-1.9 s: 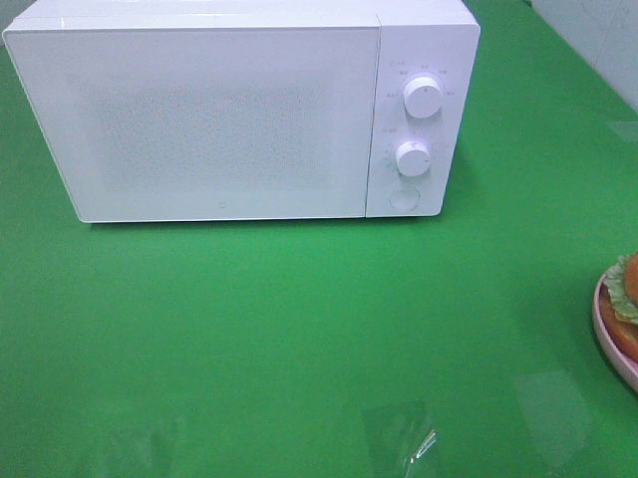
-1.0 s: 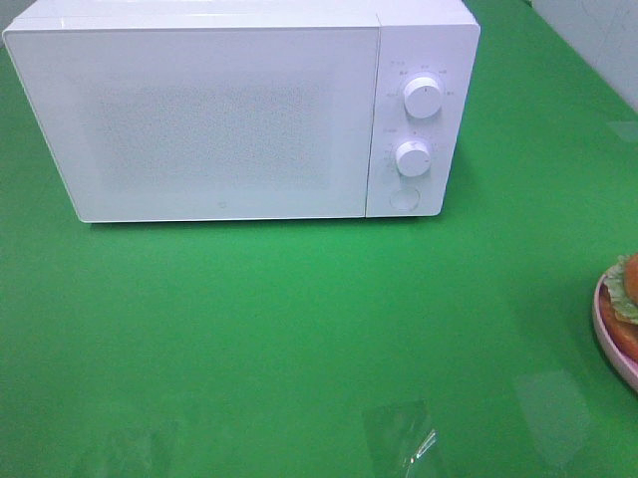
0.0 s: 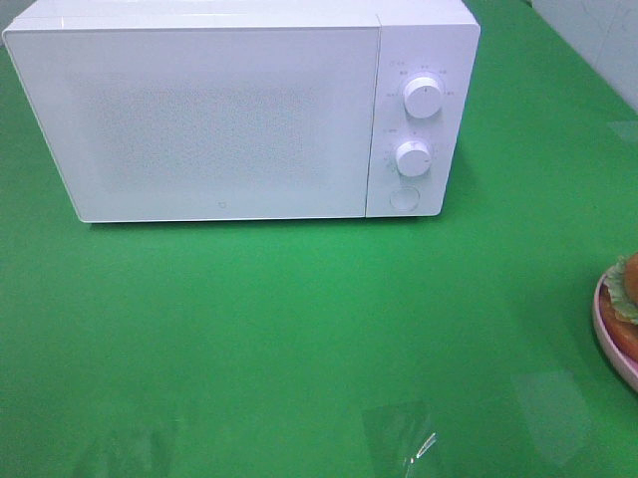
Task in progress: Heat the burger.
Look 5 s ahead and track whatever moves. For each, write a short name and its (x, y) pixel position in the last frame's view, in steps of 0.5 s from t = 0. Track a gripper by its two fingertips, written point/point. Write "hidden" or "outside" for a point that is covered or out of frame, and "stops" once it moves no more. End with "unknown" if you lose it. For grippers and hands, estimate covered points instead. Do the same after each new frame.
black robot gripper: outside (579, 106)/(583, 94) (548, 97)/(552, 82) (490, 144)/(494, 132) (462, 185)/(466, 173) (448, 204)/(452, 192) (423, 212)/(427, 201) (398, 215)/(402, 205) (411, 218)/(412, 210) (415, 221)/(415, 215) (407, 219)/(407, 212)

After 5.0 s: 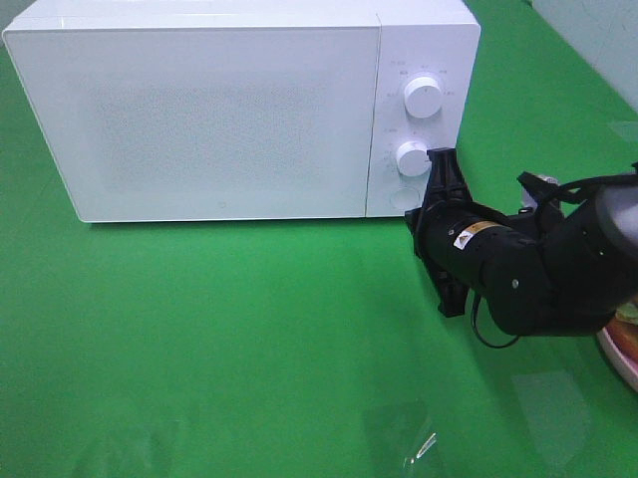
white microwave door: (203, 124) (203, 124) (203, 124) (203, 124) (203, 126) (180, 167) (132, 215) (108, 230) stops
black robot gripper: (407, 219)/(407, 212) (412, 205)/(412, 198) (402, 203)/(402, 197) (401, 202)/(401, 196) (402, 202)/(402, 196) (400, 201)/(400, 195) (400, 202)/(400, 196) (410, 217)/(409, 210) (420, 236)/(420, 230) (409, 233)/(424, 238) (399, 231)/(428, 245)

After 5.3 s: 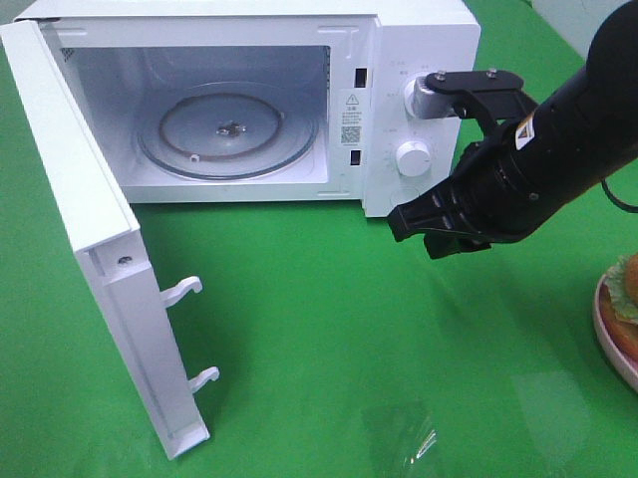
pink plate: (620, 333) (620, 333) (620, 333) (620, 333) (620, 333) (620, 333) (620, 333) (620, 333) (622, 332) (625, 331) (623, 320)
black robot gripper: (393, 229)/(431, 249) (441, 261)/(497, 261) (490, 293)/(562, 272) (540, 333)/(619, 295) (601, 402)/(636, 363) (612, 417)/(636, 380) (617, 411)/(636, 377) (623, 400)/(636, 371) (628, 391)/(636, 364) (632, 382)/(636, 356) (630, 367)/(636, 341)

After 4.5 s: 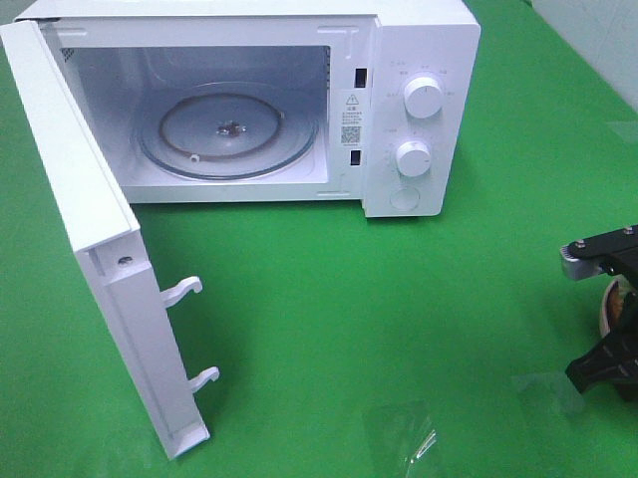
pink plate: (625, 331) (623, 320) (621, 309) (614, 294) (604, 283) (592, 297) (548, 294) (504, 291) (475, 283) (455, 271) (449, 266)
burger with lettuce: (629, 305) hidden hidden hidden (613, 243) (596, 241) (526, 246) (457, 251) (416, 249) (399, 243) (397, 242)
black robot gripper: (632, 382)/(636, 356) (630, 367)/(636, 341) (627, 353)/(636, 326) (627, 345)/(636, 317) (627, 344)/(633, 315) (618, 349)/(621, 319) (588, 322)/(582, 290) (558, 296)/(544, 261) (534, 276)/(516, 240) (519, 257)/(503, 223) (517, 249)/(501, 215)

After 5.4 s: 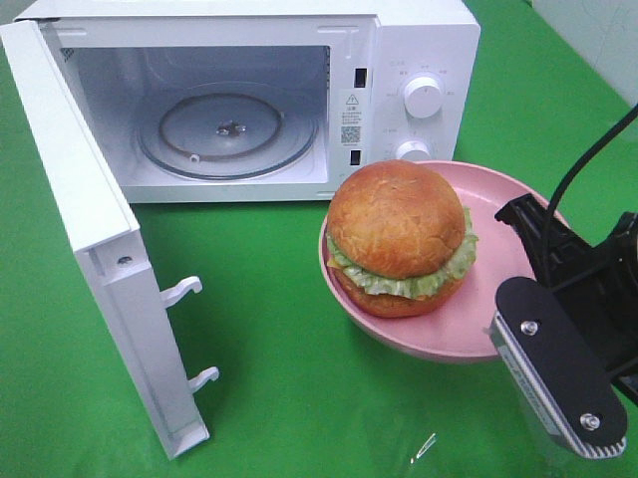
pink plate: (449, 261) (402, 237) (344, 235) (299, 211) (273, 193) (246, 174) (246, 163) (245, 152) (245, 142) (244, 137) (240, 137)
burger with lettuce: (400, 238) (356, 213) (298, 213) (258, 190) (233, 173) (207, 155) (209, 142) (210, 129) (211, 117) (211, 113) (206, 113)
black robot gripper: (517, 245)/(501, 211) (465, 218)/(450, 185) (400, 213)/(386, 182) (346, 186)/(334, 158) (315, 168)/(305, 140) (285, 150)/(276, 122) (284, 147)/(277, 120) (284, 143)/(278, 117) (281, 137)/(276, 113) (279, 134)/(274, 108) (275, 136)/(272, 107)

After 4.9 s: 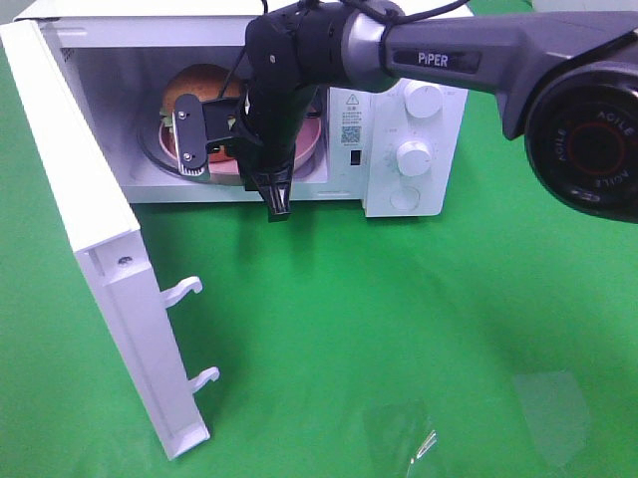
black robot gripper: (276, 134)/(271, 108) (273, 142)/(273, 104) (270, 150)/(275, 100) (277, 172)/(283, 106) (289, 209)/(311, 185) (337, 249)/(377, 239) (418, 276)/(466, 268) (534, 283)/(573, 274) outside outside outside

